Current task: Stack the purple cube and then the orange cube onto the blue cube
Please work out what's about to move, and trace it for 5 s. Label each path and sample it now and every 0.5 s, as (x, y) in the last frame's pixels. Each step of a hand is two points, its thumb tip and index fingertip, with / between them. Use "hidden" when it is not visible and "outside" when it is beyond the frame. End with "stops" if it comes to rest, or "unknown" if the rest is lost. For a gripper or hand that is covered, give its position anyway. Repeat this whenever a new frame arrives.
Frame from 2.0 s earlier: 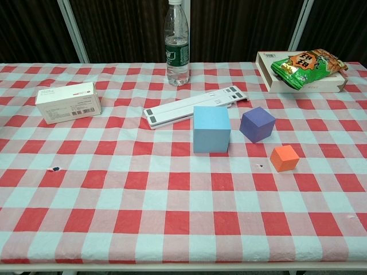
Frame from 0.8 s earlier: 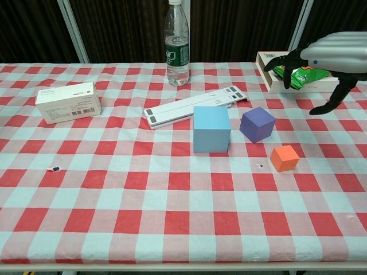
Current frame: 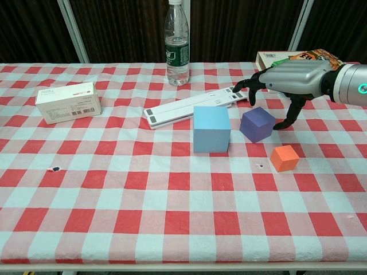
purple cube: (257, 124) (257, 124) (259, 108) (254, 87) (239, 84) (222, 94) (216, 104) (216, 105) (216, 109) stops
five-fingered robot hand: (274, 128)/(252, 105) (268, 128)/(254, 109) (268, 111)/(256, 93) (263, 90)/(254, 70) (245, 89)/(243, 67) (227, 98)/(227, 76) (220, 108)/(221, 87) (219, 109)/(221, 87) (219, 114)/(221, 91) (229, 100)/(226, 70) (263, 101)/(256, 70)

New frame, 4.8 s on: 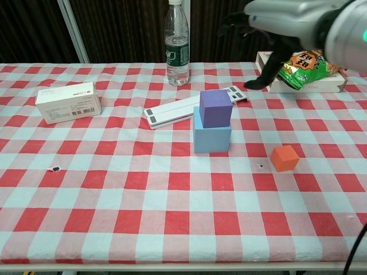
orange cube: (284, 158) (284, 158) (284, 158) (284, 158) (284, 158) (284, 158) (288, 146) (282, 105) (249, 63) (216, 72) (220, 83)
five-fingered robot hand: (245, 85)/(241, 50) (290, 124)/(280, 98) (323, 156)/(307, 138) (306, 160)/(290, 141) (296, 164)/(281, 146) (294, 165)/(281, 147) (295, 152)/(286, 134) (287, 111)/(281, 92) (252, 69)/(249, 48) (216, 77)/(218, 58) (220, 87)/(222, 69)

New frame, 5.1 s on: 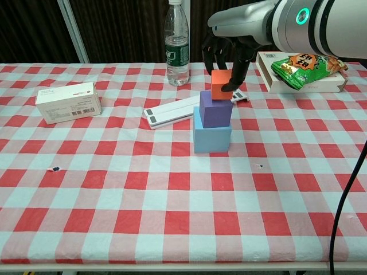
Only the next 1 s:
five-fingered robot hand: (222, 89)/(223, 71) (218, 90)/(219, 73) (219, 93)/(215, 75)

